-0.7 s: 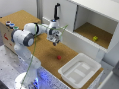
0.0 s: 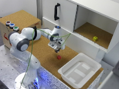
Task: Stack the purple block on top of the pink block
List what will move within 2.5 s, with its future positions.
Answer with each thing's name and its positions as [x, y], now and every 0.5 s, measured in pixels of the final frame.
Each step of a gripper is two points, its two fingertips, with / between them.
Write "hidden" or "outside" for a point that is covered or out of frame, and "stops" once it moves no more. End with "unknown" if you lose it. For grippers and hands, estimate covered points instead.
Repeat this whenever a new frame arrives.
purple block: [57, 51] [59, 53] [59, 55] stops
gripper: [59, 49]/[57, 48] [60, 51]/[58, 50] [61, 53]/[59, 52] [61, 54]/[59, 52] [61, 54]/[59, 52] [63, 51]/[59, 48]

